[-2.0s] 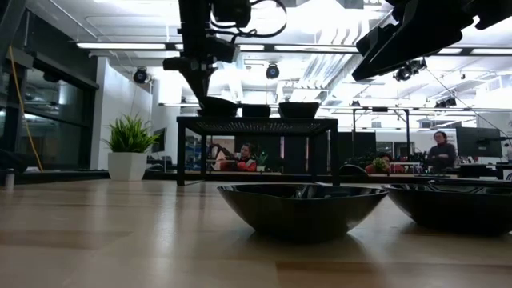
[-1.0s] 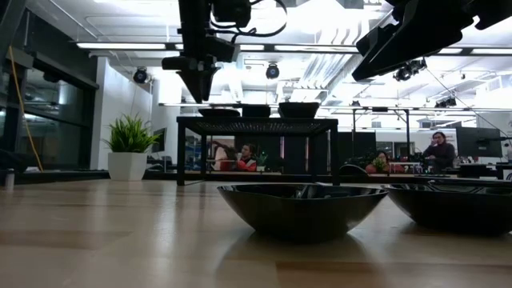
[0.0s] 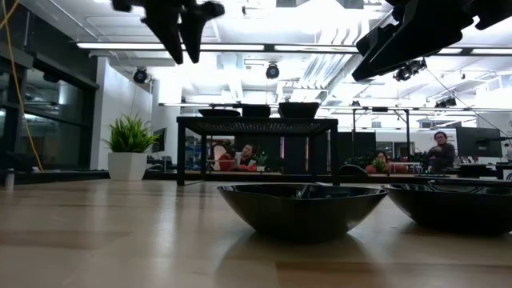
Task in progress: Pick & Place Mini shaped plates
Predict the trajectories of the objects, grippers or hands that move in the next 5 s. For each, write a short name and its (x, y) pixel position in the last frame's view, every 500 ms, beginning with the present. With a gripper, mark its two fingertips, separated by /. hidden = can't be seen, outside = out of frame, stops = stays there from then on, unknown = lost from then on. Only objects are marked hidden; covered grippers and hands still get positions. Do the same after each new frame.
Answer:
black mini shaped plate: (302, 211) (302, 211) (302, 211) (302, 211) (302, 211) (304, 210) (305, 208) (307, 208) (317, 207) (325, 206) (316, 195)
robot's left gripper: (194, 64)/(181, 65) (192, 30)/(161, 35) (226, 74)/(183, 91) (245, 97)/(175, 121) (300, 151)/(239, 179) (305, 165)/(260, 184) (307, 174)/(247, 200) (301, 190)/(245, 217) (286, 197)/(262, 209) (277, 201)/(274, 203) (270, 196)/(270, 196)
robot's right gripper: (370, 68)/(354, 77) (370, 68)/(354, 77) (369, 66)/(353, 75) (363, 57)/(348, 67) (360, 51)/(345, 62) stops

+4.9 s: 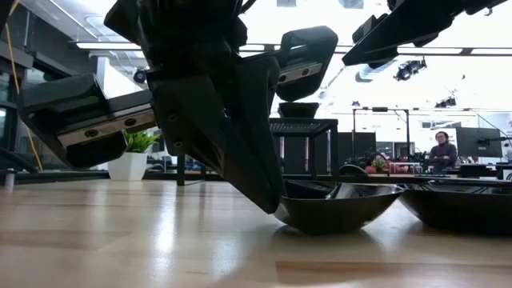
black mini shaped plate: (326, 206) (272, 147) (222, 73) (202, 44) (206, 64) (203, 81) (206, 98) (213, 84) (216, 89) (218, 97) (219, 104)
robot's left gripper: (276, 202)/(276, 202) (228, 129)/(228, 129) (189, 59)/(189, 59) (179, 37)/(179, 37) (192, 59)/(192, 59) (189, 79)/(189, 79) (192, 103)/(192, 103) (199, 75)/(199, 75) (199, 89)/(199, 89) (198, 91)/(198, 91) (199, 100)/(199, 100)

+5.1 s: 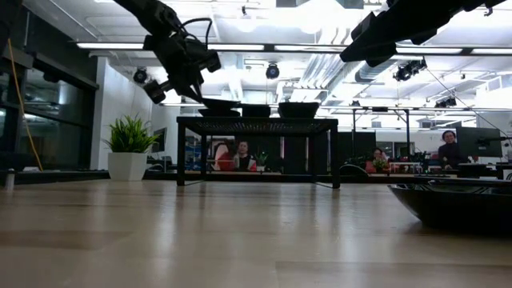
robot's left gripper: (199, 102)/(199, 102) (203, 105)/(203, 105) (206, 107)/(206, 107) (207, 104)/(207, 104) (207, 106)/(204, 107) (203, 107)/(199, 109) (202, 76)/(198, 77) (198, 47)/(192, 47) (170, 72)/(160, 72) (158, 79)/(144, 81) (123, 65)/(106, 68)
robot's right gripper: (356, 44)/(341, 57) (356, 44)/(341, 57) (356, 44)/(342, 57) (356, 44)/(342, 57) (356, 44)/(341, 57) (356, 44)/(342, 57) (356, 44)/(341, 57) (356, 44)/(341, 57) outside/(350, 23) (385, 50)/(378, 78) (448, 76)/(452, 106)

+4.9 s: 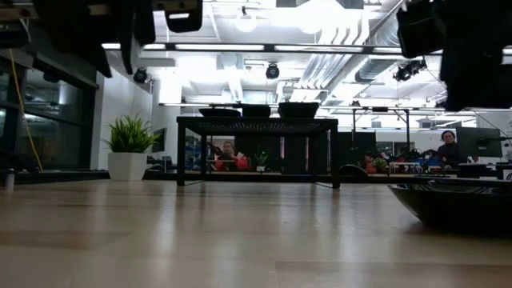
black mini shaped plate: (464, 209) (464, 209) (464, 209) (464, 209) (464, 209) (464, 209) (464, 209) (457, 206) (421, 192) (347, 138) (301, 115)
robot's left gripper: (129, 67)/(113, 70) (110, 76)/(94, 79) (114, 73)/(97, 76) (113, 73)/(96, 76) (113, 73)/(96, 76) (113, 73)/(96, 76) (113, 74)/(97, 76) (113, 73)/(97, 76) (113, 73)/(97, 76) (170, 63)/(157, 68) (206, 57)/(197, 65)
robot's right gripper: (446, 83)/(450, 111) (462, 144)/(472, 166) (461, 170)/(471, 188) (455, 194)/(462, 207) (435, 188)/(440, 201) (441, 188)/(443, 199) (442, 198)/(442, 209) (427, 200)/(427, 205) (397, 186)/(397, 186) (346, 121)/(346, 121) (311, 109)/(311, 109)

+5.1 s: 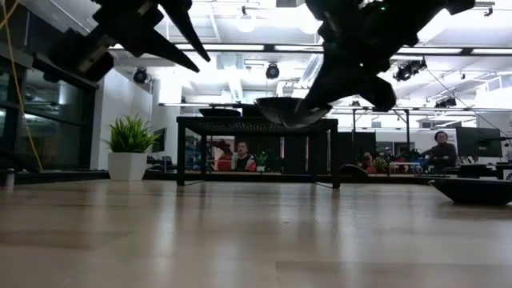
black mini shaped plate: (294, 112) (271, 100) (270, 101) (263, 94) (262, 93) (263, 95) (262, 95) (261, 92) (262, 90) (262, 87) (255, 85)
robot's left gripper: (208, 58)/(200, 66) (225, 67)/(218, 75) (244, 62)/(225, 84) (257, 80)/(235, 105) (254, 87)/(241, 102) (250, 90)/(244, 97) (251, 90)/(245, 97) (251, 89)/(245, 96) (247, 95)/(246, 96) (247, 95)/(247, 95) (244, 98)/(244, 98)
robot's right gripper: (304, 107)/(304, 107) (285, 99)/(285, 99) (282, 100)/(282, 100) (274, 95)/(274, 95) (274, 93)/(274, 93) (275, 96)/(275, 96) (274, 94)/(274, 94) (273, 93)/(273, 93) (274, 94)/(274, 94) (272, 92)/(274, 94) (274, 62)/(282, 80)

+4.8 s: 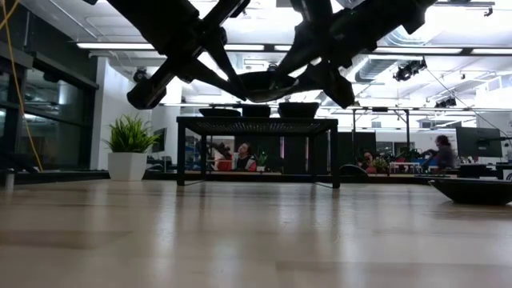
black mini shaped plate: (262, 86) (243, 83) (225, 75) (213, 67) (215, 75) (219, 94) (220, 99) (222, 106) (222, 108) (221, 108) (219, 103)
robot's left gripper: (246, 95)/(246, 96) (228, 91)/(228, 91) (206, 59)/(206, 59) (199, 67)/(199, 67) (204, 72)/(204, 72) (205, 92)/(205, 92) (205, 95)/(205, 95) (209, 107)/(209, 108) (212, 107)/(204, 111) (207, 114)/(198, 118) (209, 93)/(201, 98)
robot's right gripper: (270, 81)/(276, 93) (304, 50)/(312, 66) (319, 50)/(327, 65) (321, 60)/(329, 74) (316, 54)/(322, 66) stops

